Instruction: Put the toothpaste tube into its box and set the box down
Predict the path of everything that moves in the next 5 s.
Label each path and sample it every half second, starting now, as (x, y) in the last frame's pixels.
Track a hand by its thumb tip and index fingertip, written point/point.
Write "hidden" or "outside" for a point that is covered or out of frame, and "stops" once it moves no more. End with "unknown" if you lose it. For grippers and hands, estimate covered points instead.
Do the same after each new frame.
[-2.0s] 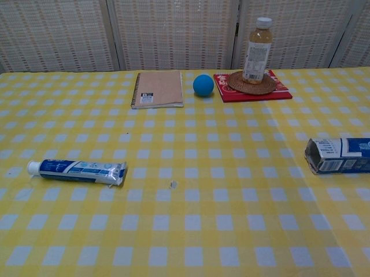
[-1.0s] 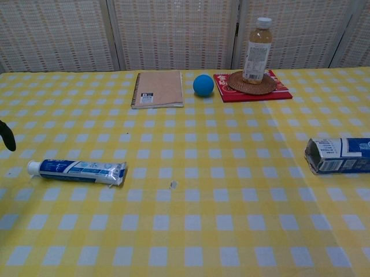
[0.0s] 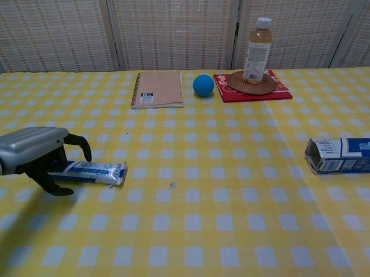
blue and white toothpaste tube: (78, 172) (78, 172) (78, 173) (80, 169) (95, 148) (110, 124) (108, 122) (109, 122) (110, 85) (134, 37) (168, 12)
blue toothpaste box: (360, 155) (360, 155) (360, 155) (360, 155) (360, 155) (360, 155) (360, 155) (362, 159) (354, 141) (321, 99) (282, 92)
left robot hand: (73, 192)/(90, 162) (85, 188)/(100, 161) (93, 182)/(102, 164) (97, 175)/(101, 159) (104, 148)/(105, 128) (106, 124)/(103, 95) (106, 119)/(101, 81) (106, 119)/(102, 81) (107, 79)/(97, 46) (128, 2)/(119, 0) outside
right robot hand: outside outside outside outside outside outside (369, 164)/(350, 129) (369, 166)/(355, 134) (369, 151)/(345, 123) (334, 121)/(325, 83) (296, 114)/(289, 79)

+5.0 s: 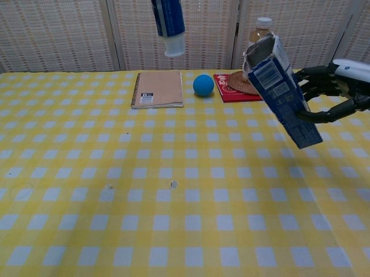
blue and white toothpaste tube: (168, 12) (182, 8) (200, 8) (206, 9) (210, 9) (211, 9) hidden hidden hidden hidden hidden
blue toothpaste box: (282, 92) (256, 93) (238, 98) (229, 98) (232, 95) (229, 89) (226, 87) (237, 78) (267, 102) (293, 139) (291, 161)
left robot hand: outside outside outside outside outside outside outside outside (95, 31)/(78, 14) (41, 46)/(18, 19) (29, 64)/(1, 34)
right robot hand: (296, 114)/(289, 79) (267, 115)/(266, 82) (249, 119)/(247, 87) (241, 119)/(240, 87) (243, 116)/(242, 84) (241, 110)/(240, 79) (239, 105)/(237, 75) (250, 96)/(250, 67) (277, 116)/(271, 82) (300, 149)/(289, 119) (301, 164)/(279, 123)

